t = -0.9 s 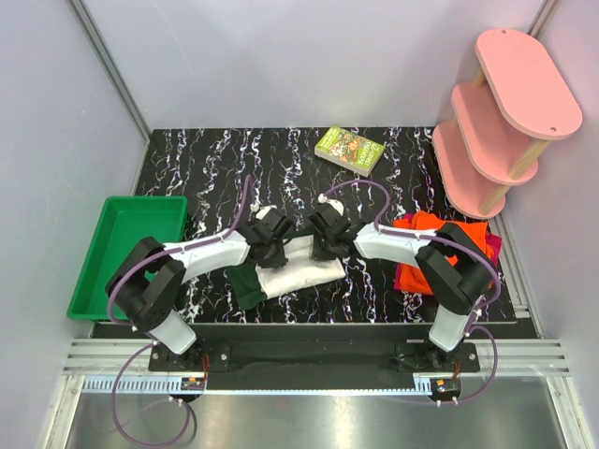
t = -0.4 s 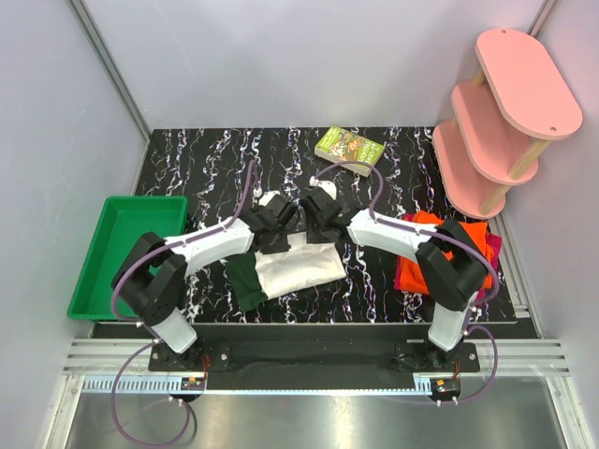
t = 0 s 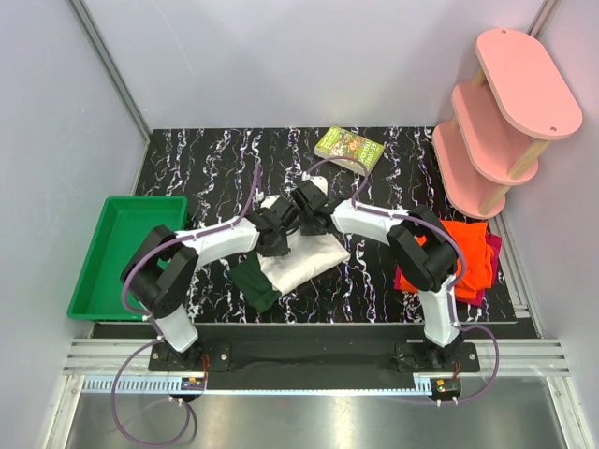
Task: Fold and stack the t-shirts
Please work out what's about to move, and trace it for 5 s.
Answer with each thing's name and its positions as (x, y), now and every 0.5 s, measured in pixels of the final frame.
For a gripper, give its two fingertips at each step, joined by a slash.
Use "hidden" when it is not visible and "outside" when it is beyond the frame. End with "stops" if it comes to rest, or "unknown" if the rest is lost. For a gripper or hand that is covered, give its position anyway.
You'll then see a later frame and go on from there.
white and dark green t-shirt: (290, 261) (290, 261) (290, 260) (287, 255) (287, 254) (287, 254) (287, 254) (287, 254) (295, 257) (310, 249) (369, 233)
robot's left gripper: (276, 253)/(281, 253) (274, 239)/(280, 238) (275, 256)/(280, 256) (275, 246)/(280, 246) (276, 231)/(281, 230) (290, 259)/(295, 259) (291, 260)/(296, 259) (291, 260)/(296, 259) (291, 259)/(295, 259) (296, 246)/(303, 246) (276, 268)/(283, 268)
robot's right gripper: (307, 231)/(312, 231) (321, 198)/(330, 198) (337, 245)/(345, 244) (332, 261)/(340, 260) (331, 232)/(346, 232) (330, 242)/(345, 241) (326, 249)/(340, 249) (324, 250)/(334, 251) (331, 253)/(331, 253) (349, 233)/(349, 233) (380, 201)/(380, 201)

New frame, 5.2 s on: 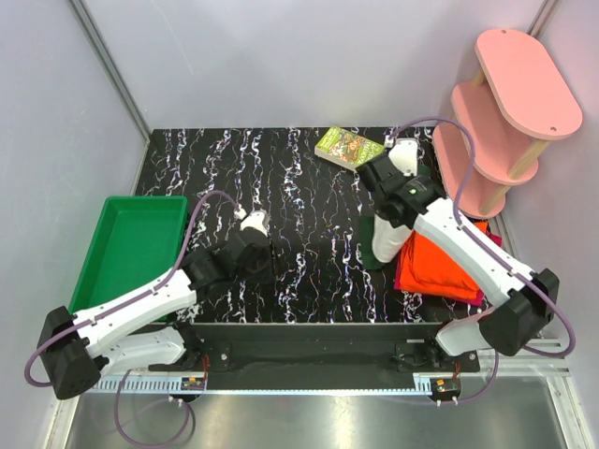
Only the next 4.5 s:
white and dark green t-shirt: (390, 227) (408, 230) (422, 235) (431, 241) (437, 240) stops
robot's left gripper: (277, 270)/(284, 270) (280, 274)/(287, 275) (282, 277)/(289, 278) (279, 280)/(286, 282) (276, 283)/(283, 284) (277, 284)/(284, 286) (280, 284)/(288, 286) (280, 285)/(287, 286) (276, 277)/(285, 279) (260, 276)/(272, 277)
robot's right gripper: (405, 199)/(405, 199) (437, 196)/(437, 196) (475, 223)/(475, 223) (481, 248)/(481, 248) (491, 257)/(491, 257) (483, 221)/(506, 240) (461, 207)/(461, 207) (451, 241)/(451, 241) (448, 221)/(462, 235) (364, 208)/(398, 212)

